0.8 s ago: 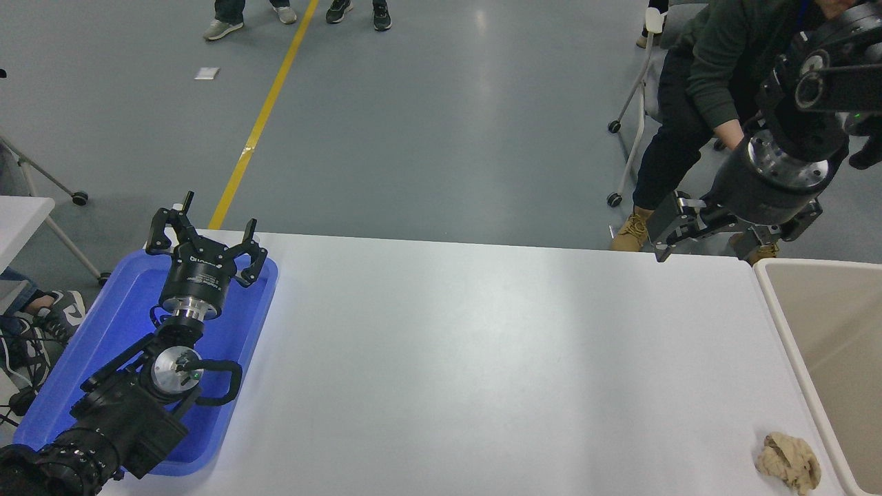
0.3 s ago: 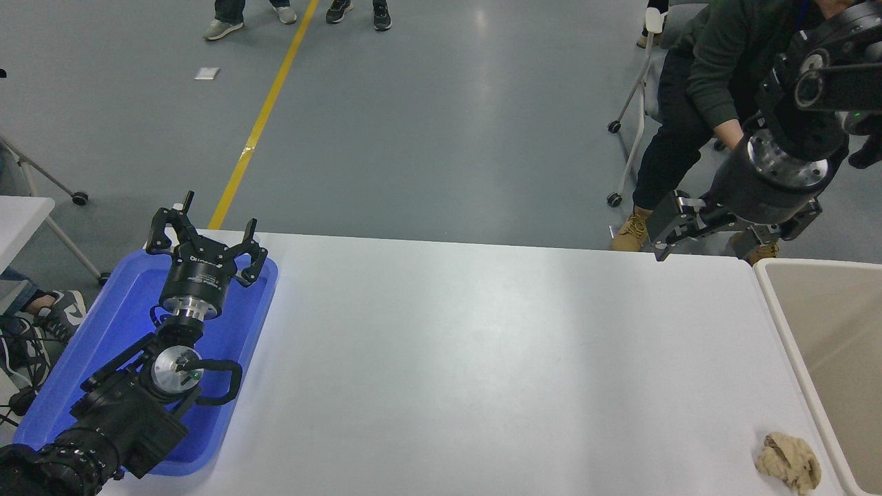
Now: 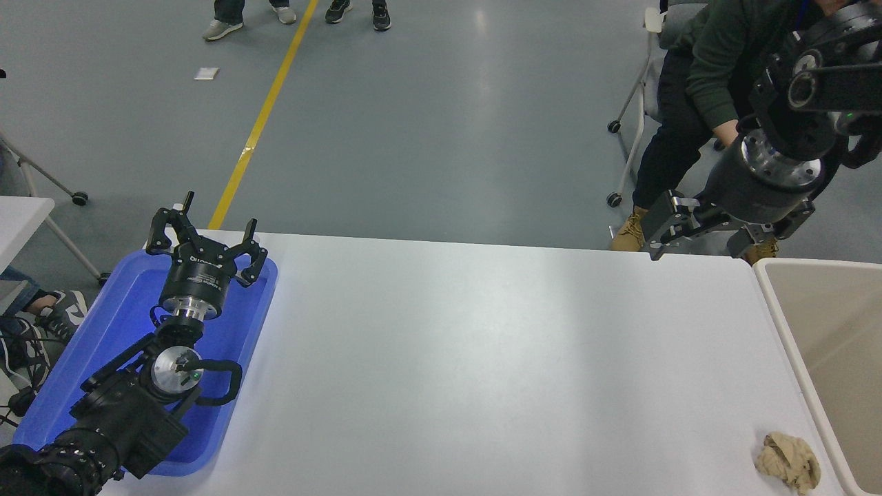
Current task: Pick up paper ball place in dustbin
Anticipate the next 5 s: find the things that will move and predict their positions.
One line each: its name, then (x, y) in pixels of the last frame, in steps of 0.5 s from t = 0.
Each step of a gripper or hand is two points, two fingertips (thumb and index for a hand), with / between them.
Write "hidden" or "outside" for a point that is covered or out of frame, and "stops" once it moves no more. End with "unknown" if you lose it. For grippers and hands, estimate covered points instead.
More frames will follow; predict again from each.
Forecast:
left hand: outside outside outside (769, 161)/(746, 185) (779, 158)/(761, 190) (778, 158)/(755, 192) (780, 156)/(761, 188) (781, 154)/(769, 186) (778, 155)/(764, 189) (778, 155)/(757, 192) (782, 153)/(766, 189)
robot's right gripper: (658, 253)/(732, 251) (645, 249)/(717, 245) (648, 249)/(719, 247) (702, 238)/(774, 248) (770, 260)/(844, 282) (806, 338)/(879, 366) (791, 392)/(860, 425) (773, 423)/(838, 460) (771, 435)/(836, 474) (776, 449)/(802, 466) (796, 453)/(796, 453)

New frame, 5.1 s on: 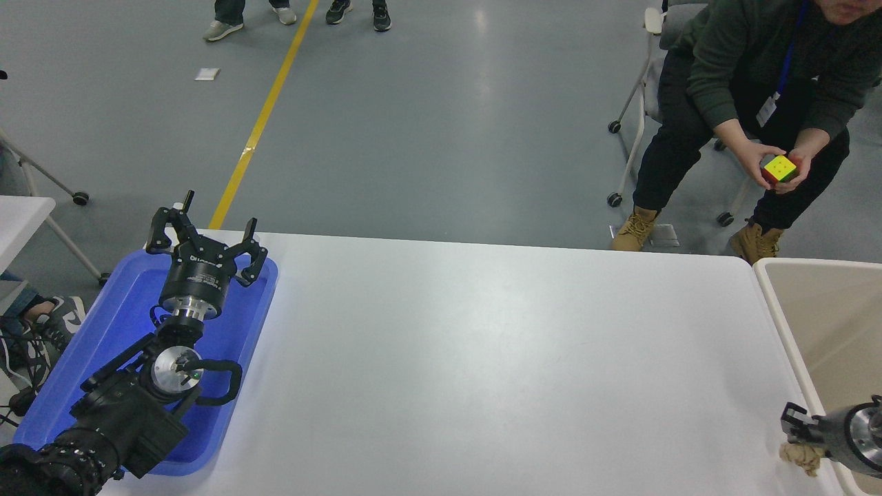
crumpled brown paper ball: (803, 455) (823, 369) (830, 278) (850, 218) hidden hidden hidden (854, 424) hidden hidden hidden
right hand: (791, 157)/(779, 189) (792, 164)/(788, 185) (792, 159)/(784, 187) (792, 157)/(785, 185) (792, 164)/(787, 185) (796, 168)/(806, 181) (794, 163)/(787, 190) (795, 167)/(803, 185) (793, 163)/(790, 186) (801, 166)/(810, 182) (792, 160)/(780, 192)
robot's right gripper: (805, 446)/(805, 446) (821, 366)/(821, 366) (838, 247)/(838, 247) (838, 209)/(838, 209) outside outside outside outside (881, 339)/outside (860, 177)/(843, 234) outside/(830, 109)

